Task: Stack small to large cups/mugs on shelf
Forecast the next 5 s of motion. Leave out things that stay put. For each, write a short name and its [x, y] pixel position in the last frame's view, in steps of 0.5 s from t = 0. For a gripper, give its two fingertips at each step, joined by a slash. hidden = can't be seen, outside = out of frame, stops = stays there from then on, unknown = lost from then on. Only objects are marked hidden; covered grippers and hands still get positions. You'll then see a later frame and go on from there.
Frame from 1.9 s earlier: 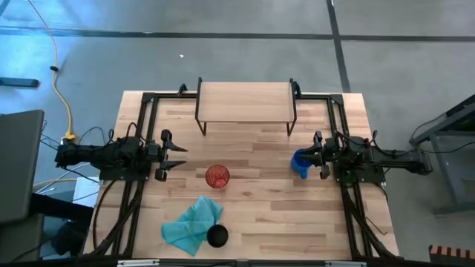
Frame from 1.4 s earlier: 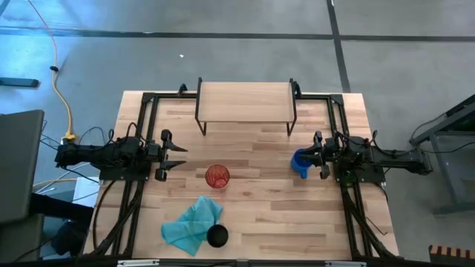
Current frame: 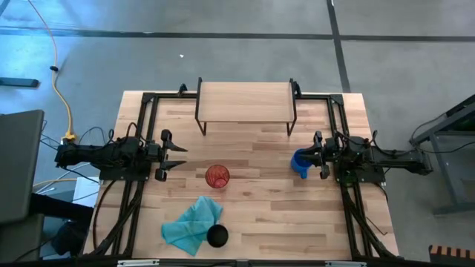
robot's left gripper: [188, 152]/[187, 162] [188, 149]/[187, 158] [183, 151]/[178, 158] [172, 143]/[165, 149] [183, 144]/[180, 148] [187, 160]/[183, 162] [189, 156]/[185, 161] [204, 152]/[205, 160] [217, 160]/[218, 169] stops
robot's right gripper: [298, 155]/[298, 153] [299, 153]/[298, 152] [300, 152]/[299, 151] [301, 151]/[300, 150] [298, 152]/[297, 150] [298, 146]/[298, 145] stops

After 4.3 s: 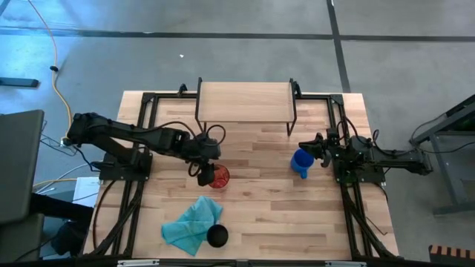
red translucent cup: [217, 177] [218, 176] [219, 174] [220, 167] [218, 137] [218, 104] [215, 88] stops
robot's left gripper: [219, 159]/[220, 168] [220, 162]/[221, 171] [220, 163]/[221, 164] [222, 160]/[222, 161] [216, 127]/[216, 127] [215, 89]/[215, 89] [211, 74]/[211, 74] [212, 73]/[212, 73] stops

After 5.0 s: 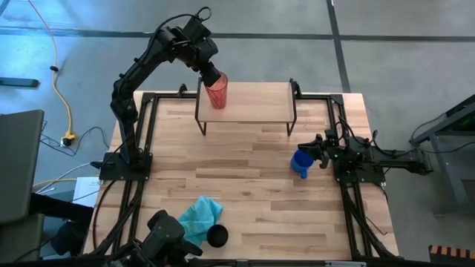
robot's left gripper: [214, 71]/[214, 72] [216, 65]/[217, 66] [209, 56]/[210, 57] [200, 113]/[200, 115] [201, 160]/[201, 162] [216, 192]/[216, 194] [213, 200]/[213, 202] [208, 212]/[208, 214] [211, 222]/[212, 224] [220, 224]/[220, 226] [216, 226]/[216, 228]
robot's right gripper: [298, 147]/[298, 146] [298, 147]/[298, 146] [298, 147]/[298, 146] [298, 151]/[297, 150] [309, 153]/[307, 152] [325, 151]/[323, 148] [301, 160]/[300, 157] [283, 184]/[281, 181] [287, 183]/[286, 178] [293, 192]/[290, 187] [294, 194]/[291, 189]

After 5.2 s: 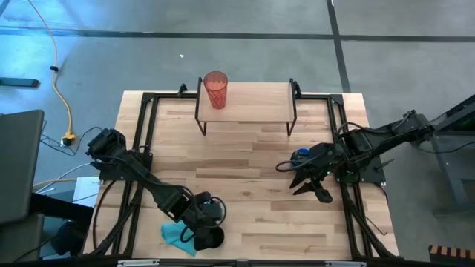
dark grey cup: [214, 237] [230, 222] [239, 188] [245, 149] [241, 99] [244, 82] [248, 86] [246, 90] [246, 98] [247, 111] [247, 115]
robot's left gripper: [217, 226]/[217, 228] [231, 210]/[231, 210] [239, 177]/[239, 177] [242, 137]/[242, 137] [236, 88]/[236, 88] [239, 70]/[239, 70] [245, 74]/[245, 74] [244, 79]/[244, 79] [242, 86]/[242, 86] [243, 98]/[243, 98] [244, 100]/[244, 100]
robot's right gripper: [294, 194]/[291, 189] [294, 194]/[291, 189] [297, 188]/[294, 182] [304, 168]/[302, 162] [297, 151]/[296, 145] [294, 143]/[295, 138] stops

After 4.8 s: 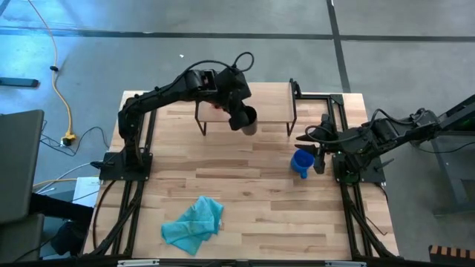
dark grey cup: [248, 120] [246, 108] [246, 107] [246, 105] [245, 103] [245, 100] stops
robot's left gripper: [245, 107]/[245, 107] [243, 96]/[243, 96] [244, 96]/[244, 96] [243, 94]/[243, 94] [244, 91]/[244, 91] [242, 89]/[242, 89] stops

